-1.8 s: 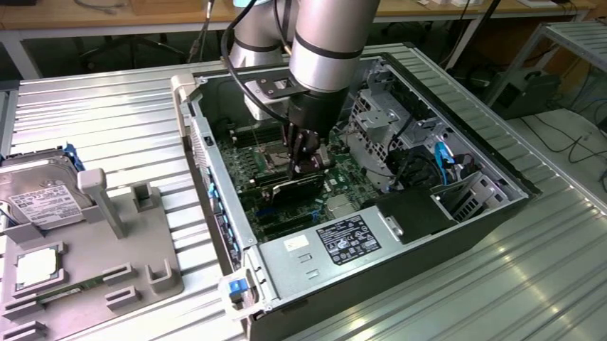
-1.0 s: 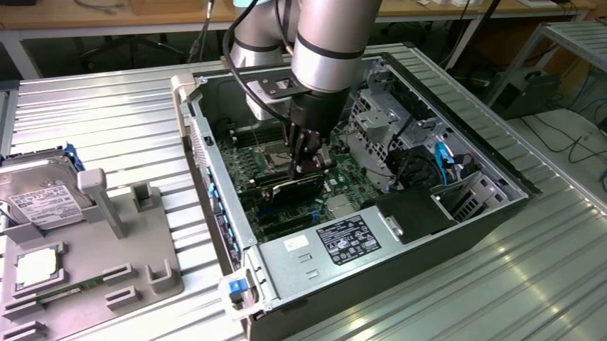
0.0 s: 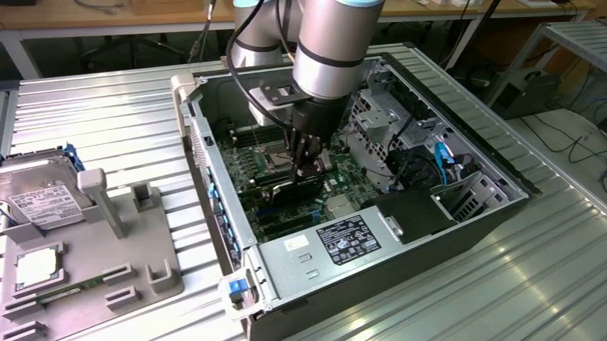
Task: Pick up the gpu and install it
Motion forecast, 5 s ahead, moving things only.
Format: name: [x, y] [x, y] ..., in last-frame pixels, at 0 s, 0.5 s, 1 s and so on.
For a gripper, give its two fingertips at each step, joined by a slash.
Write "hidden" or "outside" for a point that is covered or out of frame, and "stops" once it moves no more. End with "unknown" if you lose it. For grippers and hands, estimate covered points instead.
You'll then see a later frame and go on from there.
gripper: [297, 178]/[297, 178] [297, 179]/[297, 179] [297, 180]/[297, 181] [298, 174]/[298, 174] [294, 174]/[295, 174] [285, 177]/[285, 177] [275, 180]/[275, 180] [265, 182]/[265, 183] [256, 185]/[256, 185] [250, 186]/[250, 187] [245, 188]/[245, 188]

